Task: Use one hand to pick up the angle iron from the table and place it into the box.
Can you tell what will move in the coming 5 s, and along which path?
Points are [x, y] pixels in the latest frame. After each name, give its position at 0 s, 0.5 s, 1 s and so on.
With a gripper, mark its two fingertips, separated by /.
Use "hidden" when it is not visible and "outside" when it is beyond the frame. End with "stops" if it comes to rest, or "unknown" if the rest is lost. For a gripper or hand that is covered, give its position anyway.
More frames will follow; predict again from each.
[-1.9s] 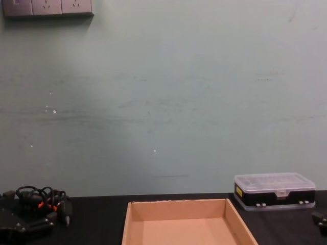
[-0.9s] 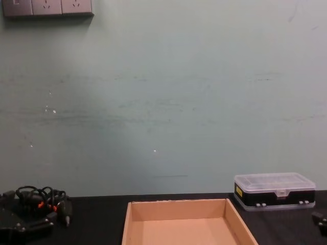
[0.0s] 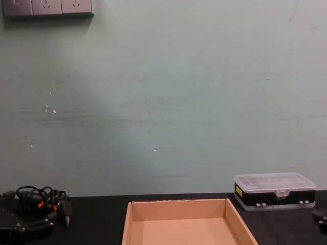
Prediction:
robot's right gripper: [317, 217]/outside [309, 188]/outside [296, 206]/[312, 182] outside outside outside outside outside outside outside outside

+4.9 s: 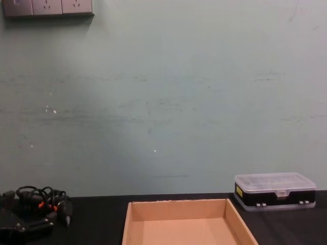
silver angle bracket: hidden hidden [228, 213] [221, 224] [221, 230] [224, 237] stops
robot's right gripper: outside [260, 201]/[263, 198] [229, 198]/[232, 196] [223, 214]/[226, 211] [222, 218]/[226, 215] [214, 212]/[228, 199] [211, 192]/[238, 169] [225, 234]/[241, 199] outside outside outside

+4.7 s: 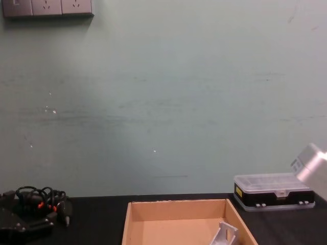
silver angle bracket: hidden hidden hidden hidden hidden hidden [219, 240] [210, 218] [198, 226] [192, 236] [191, 240]
robot's right gripper: outside outside outside outside outside outside outside [218, 209]/[220, 206] [204, 224]/[206, 221] [197, 234]/[199, 231] [195, 243]/[200, 236]

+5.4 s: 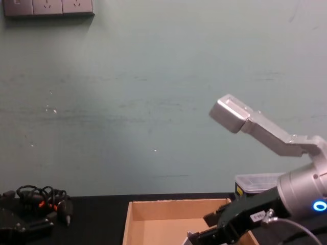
silver angle bracket: hidden hidden hidden hidden hidden hidden hidden hidden hidden [189, 231] [166, 220]
robot's right gripper: [194, 241]/[206, 223] [196, 237]/[213, 204] outside/[209, 231] outside outside outside outside outside outside [195, 213]/[197, 210] [166, 204]/[168, 202]

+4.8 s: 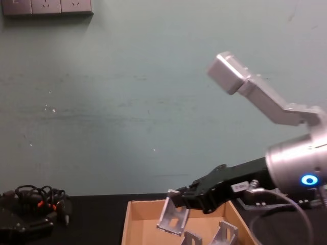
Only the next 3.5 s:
silver angle bracket: [173, 213] [156, 230] [152, 240] [154, 242] stops
robot's right gripper: [176, 200]/[178, 198] [156, 219]/[159, 216] [150, 232]/[152, 229] [149, 237]/[153, 230] [149, 217]/[166, 198] [196, 194]/[224, 168] [251, 194]/[283, 171] [263, 200]/[297, 178]

